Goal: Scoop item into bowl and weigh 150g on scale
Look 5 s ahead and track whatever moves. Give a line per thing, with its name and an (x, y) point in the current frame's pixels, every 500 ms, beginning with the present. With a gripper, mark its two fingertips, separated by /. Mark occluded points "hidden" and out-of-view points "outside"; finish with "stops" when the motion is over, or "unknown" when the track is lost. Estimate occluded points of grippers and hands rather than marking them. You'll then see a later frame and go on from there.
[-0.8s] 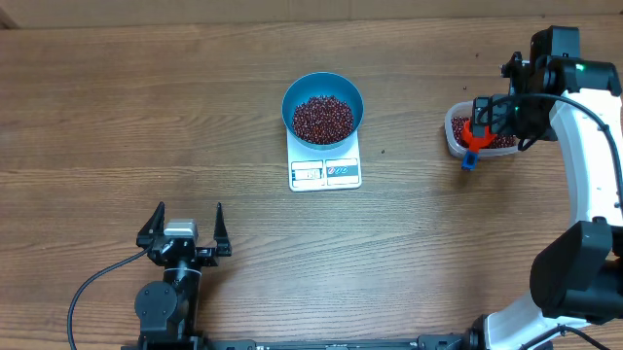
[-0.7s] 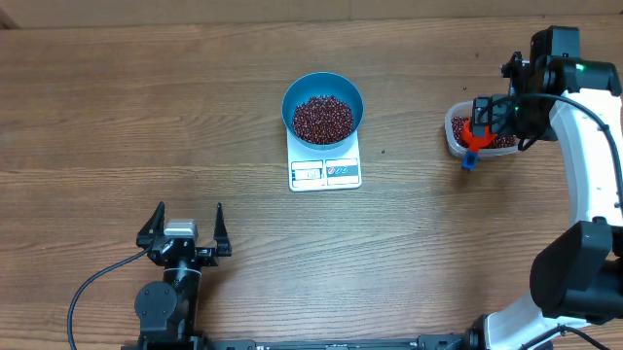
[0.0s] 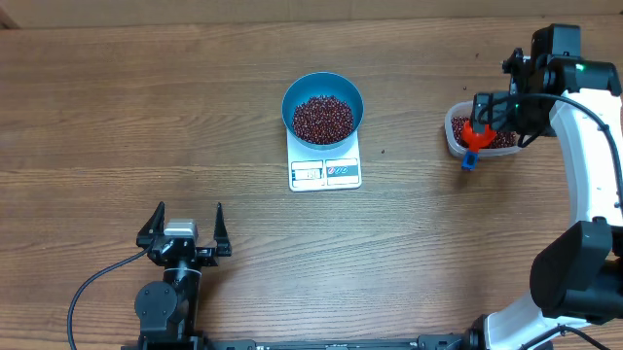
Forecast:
robot's right gripper: (474, 123)/(524, 124) (469, 88)/(518, 92) (452, 89)/(504, 84) (443, 147)/(494, 138) (440, 183)/(492, 172) (434, 195)/(483, 185) (436, 201)/(486, 191) stops

